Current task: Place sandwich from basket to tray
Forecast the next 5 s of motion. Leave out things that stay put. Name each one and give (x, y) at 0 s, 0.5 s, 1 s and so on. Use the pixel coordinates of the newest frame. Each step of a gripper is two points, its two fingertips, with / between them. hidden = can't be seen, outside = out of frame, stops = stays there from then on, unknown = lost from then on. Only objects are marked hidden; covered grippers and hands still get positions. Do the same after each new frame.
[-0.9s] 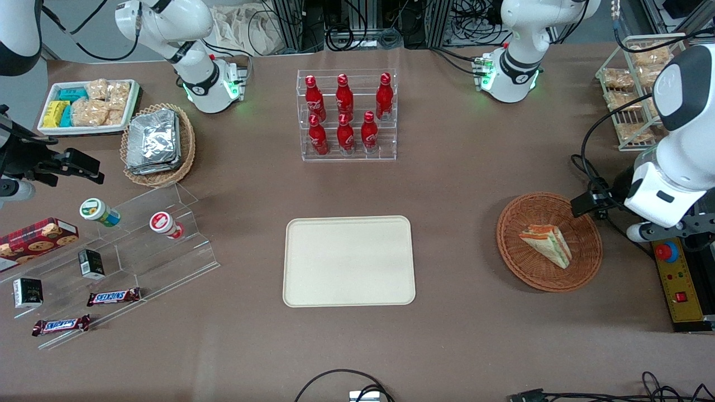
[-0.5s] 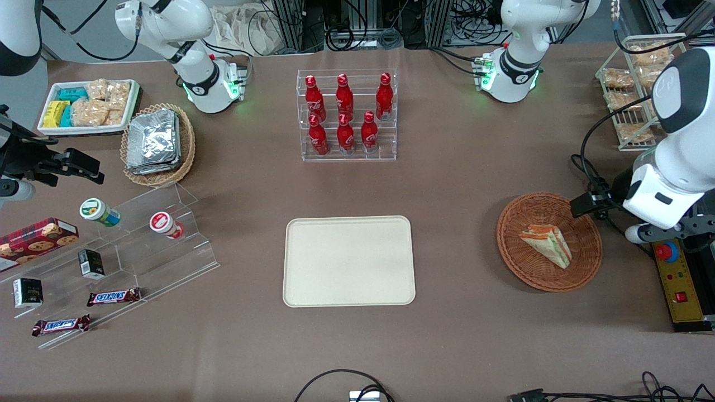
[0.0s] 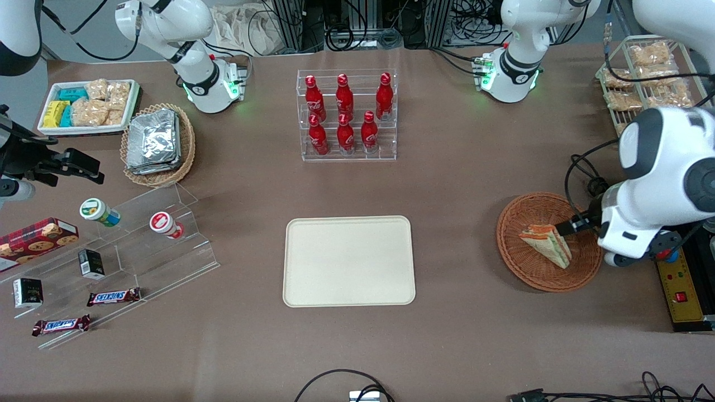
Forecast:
triangular wrapped sandwich: (547, 243) (547, 243) (547, 243) (546, 243) (545, 242) (558, 241) (543, 248) (433, 254) hidden hidden hidden
gripper: (562, 228)/(597, 212) (546, 247)/(566, 222) (553, 248)/(568, 222) (549, 259)/(559, 231) (552, 257)/(559, 239) (563, 251)/(569, 244) (547, 254)/(552, 251) (432, 252)/(438, 251) (394, 250)/(399, 250) (390, 254)/(395, 254) (397, 260)/(403, 259)

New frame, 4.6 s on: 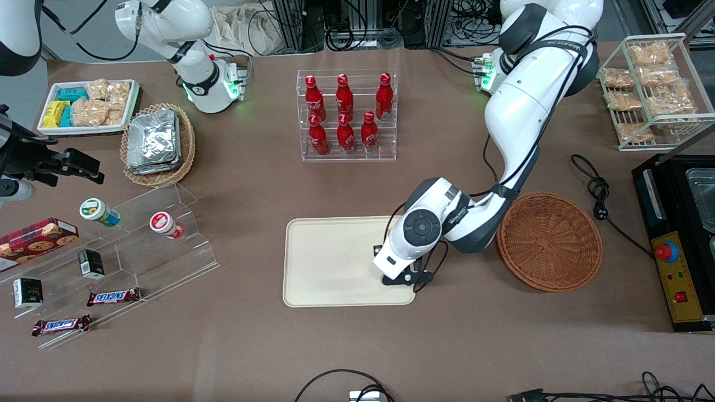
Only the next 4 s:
gripper: (392, 256)/(396, 255) (397, 260)/(403, 259) (395, 263)/(404, 262) (394, 266)/(406, 265) (385, 266)/(416, 264) (396, 264)/(428, 261) (444, 239)/(477, 234) (498, 215)/(536, 209) (543, 211)/(583, 203)

